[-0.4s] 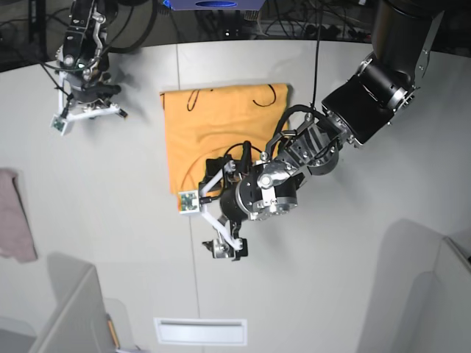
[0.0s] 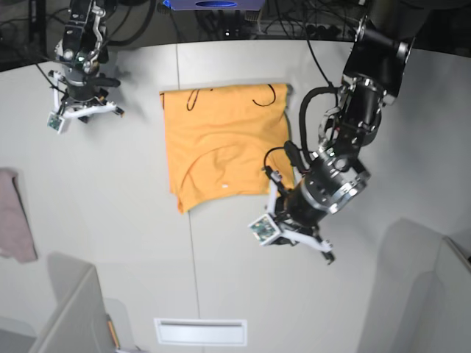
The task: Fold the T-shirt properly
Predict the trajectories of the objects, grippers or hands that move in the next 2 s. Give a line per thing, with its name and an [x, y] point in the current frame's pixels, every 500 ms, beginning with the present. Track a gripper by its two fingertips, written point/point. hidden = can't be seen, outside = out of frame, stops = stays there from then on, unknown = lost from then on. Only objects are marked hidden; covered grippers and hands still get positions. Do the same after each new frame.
robot's left gripper: [268, 239]/[266, 235] [355, 169]/[355, 169] [363, 75]/[363, 75] outside outside
robot's right gripper: [84, 123]/[84, 122] [90, 97]/[90, 97] [109, 32]/[109, 32] outside outside

